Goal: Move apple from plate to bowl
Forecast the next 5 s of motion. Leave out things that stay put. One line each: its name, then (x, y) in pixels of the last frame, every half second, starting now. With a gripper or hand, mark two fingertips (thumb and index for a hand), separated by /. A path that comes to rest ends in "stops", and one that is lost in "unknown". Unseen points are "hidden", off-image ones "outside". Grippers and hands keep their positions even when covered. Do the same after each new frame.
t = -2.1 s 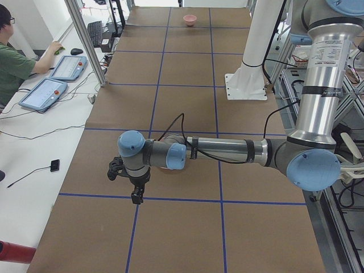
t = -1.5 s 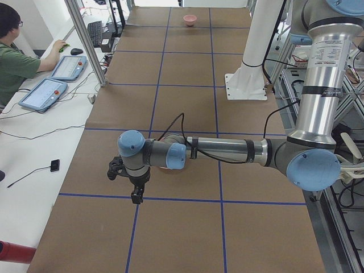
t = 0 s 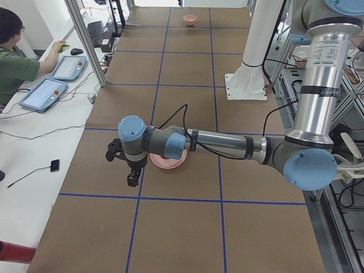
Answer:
small pink bowl: (190, 20) (190, 20) (190, 20) (190, 20) (190, 20) (190, 20) (190, 20) (190, 20) (187, 20) (180, 14) (176, 9)
human hand: (63, 46)/(67, 42) (62, 46)/(66, 43) (61, 46)/(65, 43) (62, 46)/(66, 42) (65, 47)/(69, 44) (69, 48)/(73, 46) stops
robot's left gripper: (136, 185)/(144, 166) (137, 179)/(145, 161) (141, 173)/(146, 156) (141, 172)/(146, 155) (141, 172)/(146, 155) (140, 172)/(146, 155) (140, 171)/(146, 154) (142, 168)/(146, 152) (148, 162)/(150, 146) (155, 155)/(156, 140) (161, 155)/(162, 141)
robot's right gripper: (181, 5)/outside (184, 7)/(185, 3) (188, 9)/(187, 5) (190, 12)/(188, 8) (190, 14)/(189, 11) (192, 16)/(190, 12) (192, 18)/(191, 14) (191, 17)/(191, 17) (187, 17)/(187, 17) (182, 12)/(182, 12) (177, 7)/(177, 7)

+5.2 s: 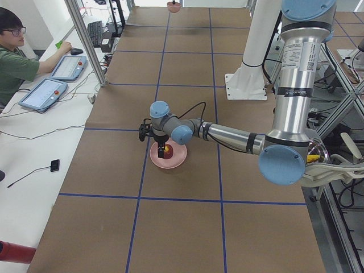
red-yellow apple: (166, 152) (166, 152) (166, 152) (166, 151) (166, 150) (165, 137) (163, 124) (163, 113) (164, 106) (165, 99) (166, 91)
small pink bowl: (174, 7) (174, 4) (171, 6) (168, 9) (165, 13) (165, 26) (165, 39) hidden hidden hidden hidden
robot's left gripper: (162, 157)/(163, 143) (162, 158)/(163, 144) (163, 158)/(165, 144) (164, 158)/(166, 144) (165, 157)/(167, 144) (165, 151)/(167, 140) (163, 132)/(164, 122) (162, 119)/(163, 109) (161, 110)/(162, 100) (164, 105)/(164, 95) (166, 100)/(166, 90)
robot's right gripper: (176, 5)/(176, 5) (176, 2)/(176, 2) (175, 1)/(175, 0) (171, 1)/(172, 1) (169, 8)/(169, 8) (168, 16)/(168, 16) (169, 32)/(169, 32) (166, 49)/(166, 48) (165, 66)/(165, 65) (167, 72)/(167, 72) (166, 74)/(167, 73)

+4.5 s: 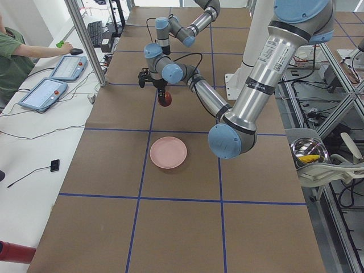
red-yellow apple: (165, 99) (166, 90) (167, 82) (167, 74) (164, 71) (165, 74) (166, 76) (166, 78) (166, 78) (166, 78) hidden
robot's left gripper: (164, 104)/(164, 95) (166, 100)/(166, 90) (169, 90)/(169, 81) (166, 78)/(165, 70) (164, 76)/(163, 68) (166, 79)/(165, 71) (166, 81)/(165, 74) (164, 83)/(163, 73) (163, 84)/(164, 74) (159, 92)/(162, 82) (159, 113)/(163, 102)
robot's right gripper: (167, 73)/(167, 72) (166, 74)/(167, 73) (158, 66)/(161, 61) (154, 52)/(159, 48) (155, 46)/(158, 42) (158, 44)/(160, 39) (158, 43)/(161, 39) (158, 43)/(161, 39) (158, 38)/(160, 33) (161, 28)/(162, 24) (169, 18)/(168, 14)

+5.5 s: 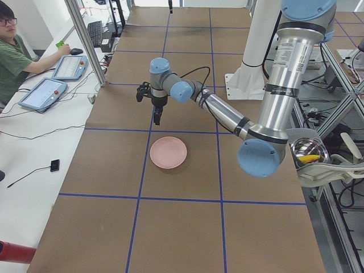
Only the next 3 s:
robot's left gripper: (154, 143)/(158, 129) (152, 182)/(158, 164) (154, 209)/(159, 190) (152, 206)/(156, 185) (153, 198)/(157, 177) stops
robot's right gripper: (175, 11)/(175, 7) (176, 8)/(175, 3) (177, 3)/outside stops

